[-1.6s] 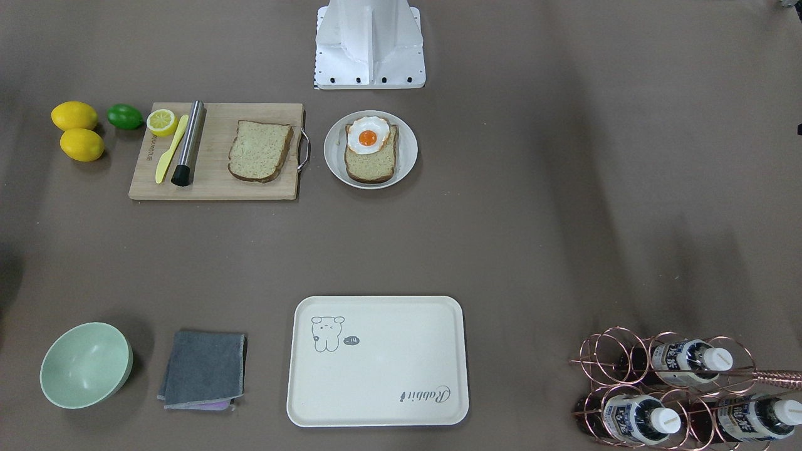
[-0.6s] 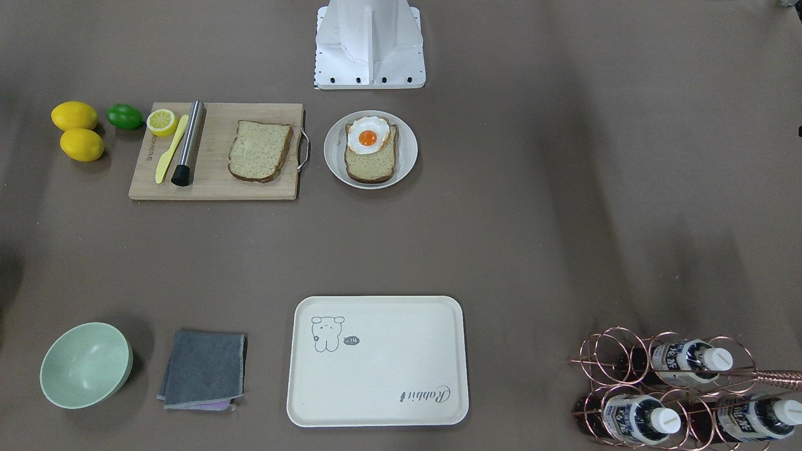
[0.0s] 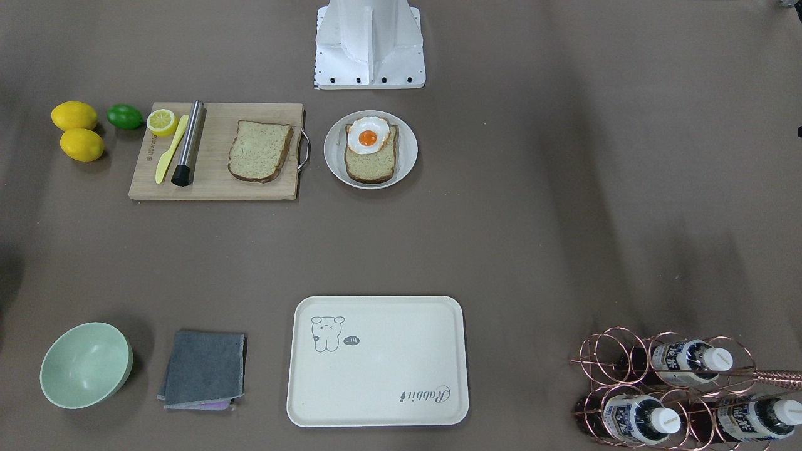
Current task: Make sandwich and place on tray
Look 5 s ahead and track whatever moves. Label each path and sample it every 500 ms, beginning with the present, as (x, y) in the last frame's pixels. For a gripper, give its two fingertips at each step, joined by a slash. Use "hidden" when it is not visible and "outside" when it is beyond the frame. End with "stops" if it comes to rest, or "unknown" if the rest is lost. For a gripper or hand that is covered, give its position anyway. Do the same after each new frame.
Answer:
robot's left gripper: outside outside outside outside outside (795, 199)/(740, 180) (683, 190)/(638, 174) (588, 171)/(548, 156) (512, 157)/(474, 143) (493, 152)/(455, 137) (490, 153)/(452, 138)
robot's right gripper: outside outside outside outside outside outside (39, 183)/outside (151, 178)/(106, 180) (227, 156)/(186, 158) (262, 139)/(223, 142) (272, 134)/(238, 136)

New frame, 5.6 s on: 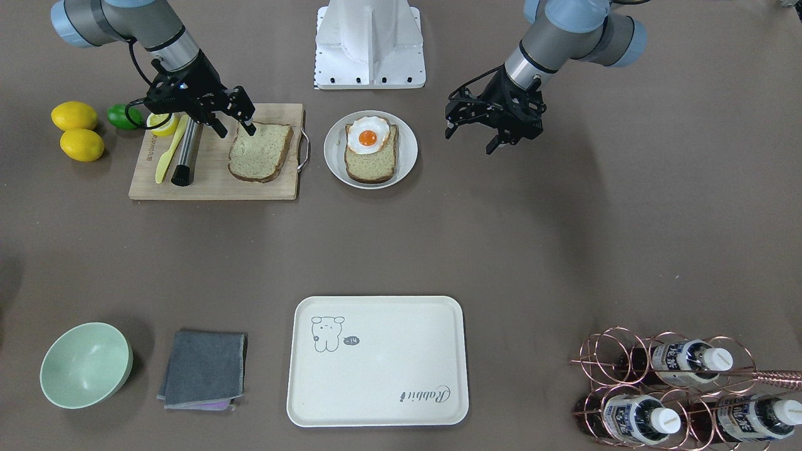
plain bread slice: (259, 150) (259, 150) (261, 151) (265, 150) (273, 146) (309, 144) (361, 142) (374, 139) stops
robot's right gripper: (253, 134)/(226, 136) (250, 138)/(226, 140) (254, 137)/(233, 138) (250, 137)/(247, 137) (249, 132)/(246, 132) (289, 127)/(287, 127) (345, 125)/(343, 126) (358, 123)/(356, 123) (359, 122)/(353, 124) (344, 133)/(308, 142) (236, 175)/(190, 180)

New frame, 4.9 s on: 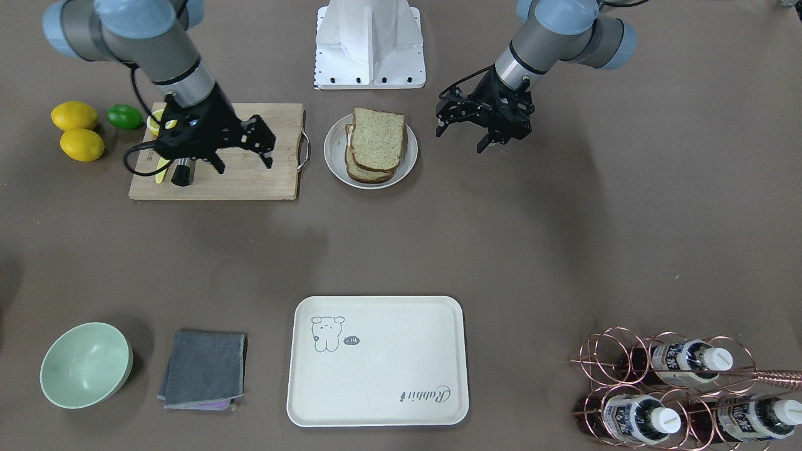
plain bread slice: (378, 139) (378, 139) (378, 139) (378, 139) (378, 139) (378, 138) (376, 135) (385, 151) (396, 174) (407, 252) (418, 330)
round white plate: (371, 149) (371, 149) (371, 149) (371, 149) (371, 149) (371, 148) (370, 145) (378, 163) (388, 189) (400, 270) (413, 352)
bread slice with fried egg: (371, 150) (371, 150) (371, 150) (371, 150) (371, 150) (370, 150) (369, 147) (377, 165) (387, 190) (400, 271) (412, 352)
robot's left gripper: (476, 150)/(439, 135) (456, 155)/(420, 140) (439, 162)/(403, 148) (438, 162)/(403, 149) (427, 160)/(409, 153) (420, 155)/(409, 151) (416, 154)/(411, 152) (415, 161)/(413, 160) (441, 193)/(440, 192) (474, 271)/(472, 271) (477, 344)/(475, 344)
robot's right gripper: (269, 166)/(226, 171) (121, 182)/(69, 190) outside outside outside stops

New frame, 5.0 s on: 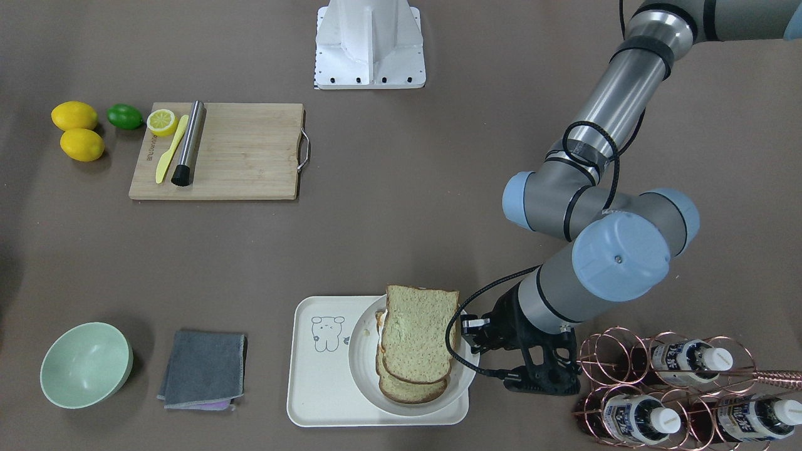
plain bread slice: (419, 333) (392, 337) (373, 341) (377, 349) stops
round white plate: (414, 356) (386, 358) (365, 360) stops
bread slice with fried egg: (412, 356) (385, 358) (365, 360) stops
robot's left gripper: (476, 346)/(475, 346) (447, 361)/(446, 360) (425, 355)/(422, 355) (447, 357)/(406, 350) (493, 292)/(445, 279) (577, 203)/(532, 191) (723, 183)/(674, 165) outside outside outside outside

